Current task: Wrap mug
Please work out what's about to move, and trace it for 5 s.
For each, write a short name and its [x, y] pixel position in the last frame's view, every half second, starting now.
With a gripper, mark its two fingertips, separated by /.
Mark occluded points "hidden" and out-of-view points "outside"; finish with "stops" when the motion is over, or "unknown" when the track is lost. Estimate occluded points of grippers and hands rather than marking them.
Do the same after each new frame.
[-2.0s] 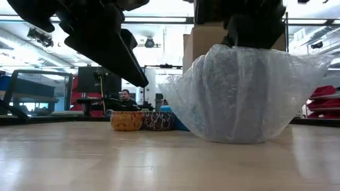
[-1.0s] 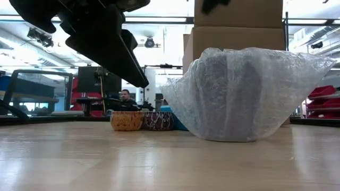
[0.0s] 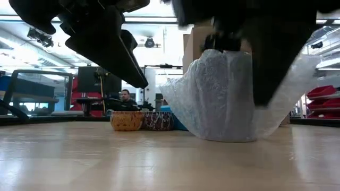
cardboard box: [237, 64] [237, 64] [237, 64] [237, 64] [237, 64] [237, 64] [245, 63] stops
orange speckled bowl: [127, 121] [127, 121] [127, 121] [127, 121] [127, 121] [127, 121] [125, 121] [122, 121] [118, 121] stops
dark patterned bowl: [158, 121] [158, 121] [158, 121] [158, 121] [158, 121] [158, 121] [157, 121] [154, 121] [149, 121] stops
left gripper: [138, 87]/[146, 86] [119, 94]/[131, 92] [102, 77]/[115, 78] [85, 60]/[100, 65] [68, 42]/[85, 51] [73, 43]/[89, 51] [75, 53]/[90, 59] [75, 58]/[91, 62] [76, 57]/[92, 61] [78, 56]/[93, 61] [76, 53]/[93, 58]
right gripper: [260, 106]/[223, 90] [249, 120]/[226, 109] outside outside outside outside outside outside outside outside outside

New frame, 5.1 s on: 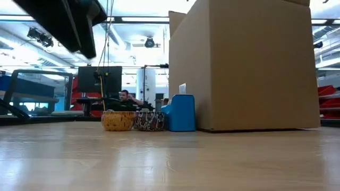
cardboard box: [244, 64] [244, 64] [244, 64] [244, 64] [240, 64] [236, 64] [236, 66] [235, 72] [232, 71] stops
left gripper: [74, 52]/[92, 57] outside outside outside outside outside outside outside outside outside [122, 21]/[127, 21]
right gripper: outside outside outside [249, 36]/[224, 26] [223, 56]/[215, 51] outside outside [225, 20]/[229, 20] [224, 6]/[228, 5] outside outside

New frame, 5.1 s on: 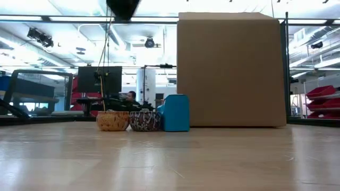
left gripper: [122, 21]/[127, 21] [149, 41]/[149, 38] [119, 23]/[118, 20] [101, 9]/[100, 8] [91, 3]/[89, 3] [88, 17]/[87, 15] [85, 30]/[84, 28] [82, 36]/[81, 33] [78, 35]/[77, 32] [74, 34]/[73, 31] [76, 31]/[75, 29]
right gripper: outside outside outside outside [314, 18]/[316, 15] [292, 22]/[294, 20] [273, 23]/[275, 21] [286, 2]/[288, 1] [292, 4]/[293, 2] [277, 17]/[279, 14] [263, 30]/[265, 28]

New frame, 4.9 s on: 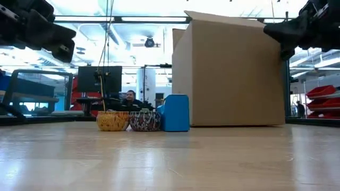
left gripper: [76, 34]/[75, 32] [83, 30]/[82, 28] [92, 40]/[92, 37] stops

